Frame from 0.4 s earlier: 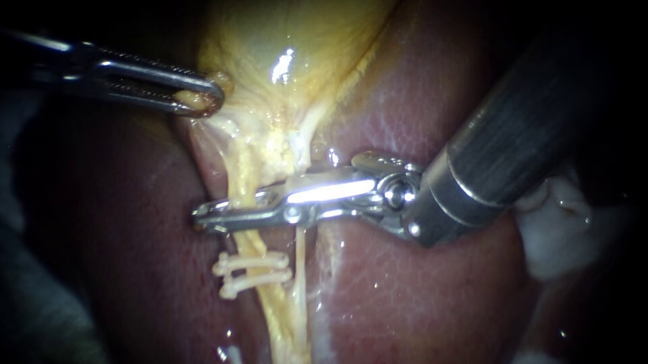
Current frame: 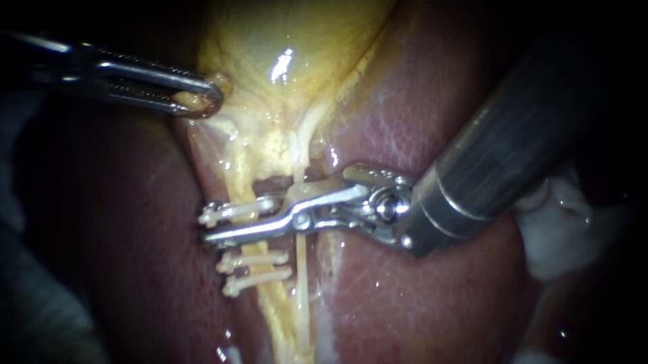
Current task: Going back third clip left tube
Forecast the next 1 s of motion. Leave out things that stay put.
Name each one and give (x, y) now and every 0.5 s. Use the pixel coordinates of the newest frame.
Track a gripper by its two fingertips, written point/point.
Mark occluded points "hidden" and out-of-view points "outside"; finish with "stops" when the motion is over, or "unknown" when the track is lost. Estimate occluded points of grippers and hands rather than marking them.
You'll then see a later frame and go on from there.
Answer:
right gripper: (201, 212)/(206, 240) (224, 214)/(229, 247) (338, 194)/(341, 258)

